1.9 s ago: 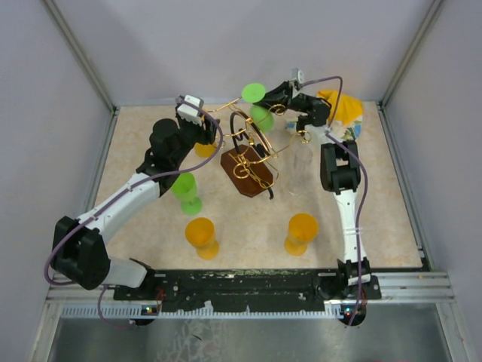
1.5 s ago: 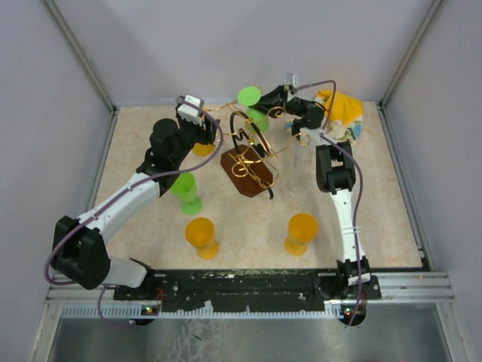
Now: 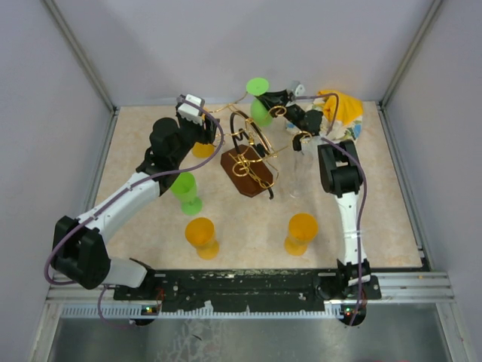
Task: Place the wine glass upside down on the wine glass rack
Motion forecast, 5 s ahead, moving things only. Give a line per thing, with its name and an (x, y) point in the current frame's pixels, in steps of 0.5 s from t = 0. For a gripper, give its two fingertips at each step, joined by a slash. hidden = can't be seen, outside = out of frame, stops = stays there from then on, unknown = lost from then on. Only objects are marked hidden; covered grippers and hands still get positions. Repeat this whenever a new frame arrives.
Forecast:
clear wine glass: (300, 171) (301, 172) (301, 173) (301, 173) (301, 173) (301, 173) (301, 173) (301, 173) (308, 159) (319, 123) (316, 91)
robot's left gripper: (203, 113)/(218, 119) (202, 113)/(218, 119) (202, 113)/(218, 119) (202, 113)/(218, 120) (201, 116)/(218, 122) (185, 108)/(204, 112) (178, 114)/(199, 116) (179, 123)/(200, 125) (180, 125)/(201, 127) (186, 112)/(208, 108) (197, 110)/(205, 94)
robot's right gripper: (257, 94)/(258, 93) (260, 100)/(261, 99) (264, 105)/(270, 97) (279, 103)/(288, 95) (295, 103)/(314, 93) (322, 104)/(346, 103) (317, 136)/(334, 138) (305, 155)/(318, 156) (313, 157)/(314, 157) (343, 125)/(344, 125) (337, 88)/(338, 88)

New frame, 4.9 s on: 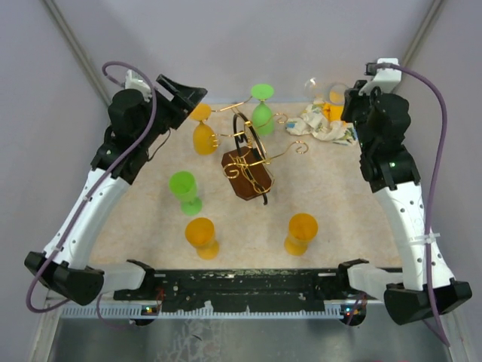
clear wine glass: (329, 91) (261, 90) (228, 93) (214, 97) (200, 110) (194, 115) (192, 115) (188, 113) (177, 116) (181, 139) (197, 161)
robot's left gripper: (192, 105)/(204, 90) (193, 109)/(194, 91) (190, 108)/(186, 90) (196, 113)/(193, 98) (195, 116)/(192, 101) (188, 111)/(186, 102) (182, 101)/(182, 101) (175, 92)/(175, 92) (166, 87)/(166, 87) (184, 138)/(184, 138) (195, 151)/(195, 151)
robot's right gripper: (347, 90)/(348, 90) (285, 90)/(286, 90) (247, 100)/(247, 99) (233, 103)/(234, 103) (220, 112)/(221, 112) (214, 119)/(214, 119) (214, 126)/(215, 125) (217, 132)/(222, 128) (230, 130)/(262, 112) (262, 108)/(299, 97) (272, 115)/(309, 105)

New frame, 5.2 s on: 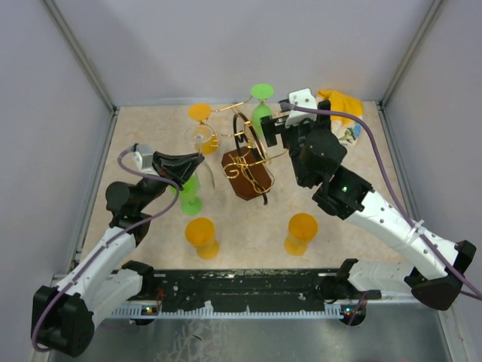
clear wine glass: (202, 163) (210, 166) (219, 167) (224, 159) (220, 154) (211, 153) (214, 157) (219, 158) stops
robot's left gripper: (202, 155)/(202, 155) (212, 158)/(212, 158) (219, 162)/(219, 162) (223, 153)/(223, 153) (219, 147)/(219, 147) (211, 145)/(211, 145) (214, 150)/(214, 150) (211, 148)/(219, 154) (198, 153)/(211, 162) (172, 146)/(187, 148) (160, 183)/(178, 179)
robot's right gripper: (272, 115)/(309, 105) (277, 120)/(314, 111) (280, 122)/(317, 112) (281, 121)/(318, 111) (281, 121)/(318, 111) (281, 120)/(319, 110) (281, 120)/(319, 110) (281, 120)/(318, 110) (273, 123)/(309, 112) (273, 127)/(308, 116) (278, 134)/(313, 123)

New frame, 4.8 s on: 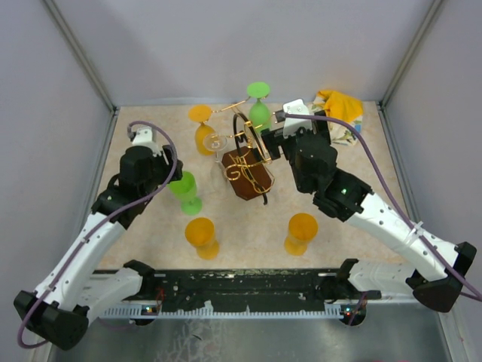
green wine glass: (185, 192) (183, 184) (182, 176) (164, 131) (169, 95) (188, 84) (198, 87) (206, 90) (208, 91) (213, 92) (215, 83)
robot's left gripper: (163, 166)/(181, 163) (162, 191)/(176, 187) (169, 188)/(169, 188) (145, 125)/(145, 125) (150, 96)/(150, 96) (168, 91)/(168, 91) (184, 97)/(184, 97) (187, 101)/(187, 101) (191, 103)/(191, 103) (195, 105)/(195, 105) (198, 106)/(198, 106)
robot's right gripper: (276, 131)/(311, 120) (278, 135)/(312, 124) (279, 135)/(313, 123) (249, 138)/(281, 126) (227, 105)/(257, 97) (223, 78)/(242, 81) (210, 77)/(223, 86) (209, 77)/(218, 84) (208, 77)/(214, 83) (208, 77)/(212, 82) (212, 69)/(213, 70)

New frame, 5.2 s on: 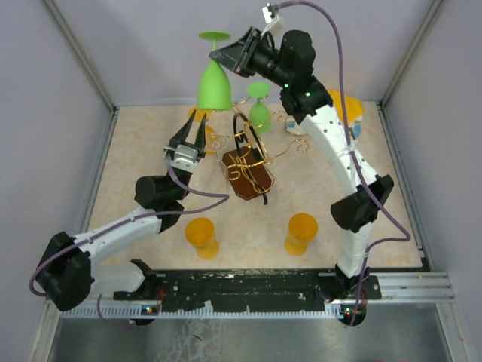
green wine glass: (215, 77) (267, 90) (319, 102) (329, 136) (307, 138) (303, 137) (304, 138) (292, 137) (281, 137) (280, 137) (287, 133)
robot's left gripper: (198, 111)/(206, 114) (198, 125)/(212, 131) (185, 115)/(201, 117) (178, 124)/(193, 125) (181, 129)/(197, 131) (178, 127)/(194, 130) (180, 128)/(196, 131) (185, 128)/(201, 132) stops
robot's right gripper: (211, 55)/(213, 55) (255, 59)/(257, 59) (334, 71)/(337, 71) (331, 118)/(334, 118) (303, 120)/(305, 118) (296, 125)/(297, 123) (303, 126)/(304, 124) (291, 128)/(292, 126) (278, 126)/(279, 125) (275, 125)/(276, 124) (282, 118)/(283, 117)

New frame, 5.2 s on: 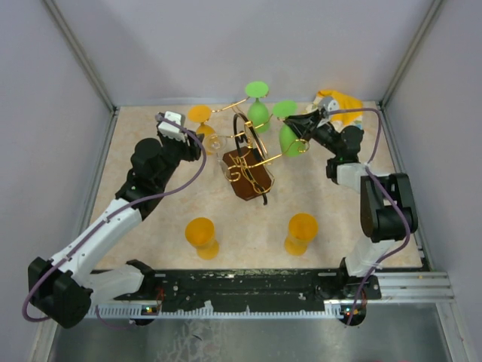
green wine glass: (290, 132) (285, 138) (282, 141) (277, 137) stops
orange wine glass: (301, 233) (301, 233) (301, 233) (301, 233) (301, 233) (301, 233) (300, 231) (300, 214) (323, 167) (327, 102) (306, 76)
robot's left gripper: (187, 129)/(203, 134) (182, 130)/(200, 135) (180, 135)/(198, 140) (178, 135)/(197, 140) (177, 133)/(196, 138) (178, 133)/(197, 139) (180, 134)/(198, 139) (180, 134)/(199, 140) (173, 116)/(195, 115) (185, 113)/(201, 102) (211, 105)/(210, 89)
robot's right gripper: (285, 118)/(287, 117) (280, 129)/(287, 121) (294, 134)/(309, 123) (321, 140)/(344, 139) (316, 180)/(335, 179) (314, 203)/(331, 202) (303, 217)/(319, 217) (316, 213)/(316, 213) (339, 166)/(340, 166) (359, 96)/(360, 96) (288, 78)/(289, 77)

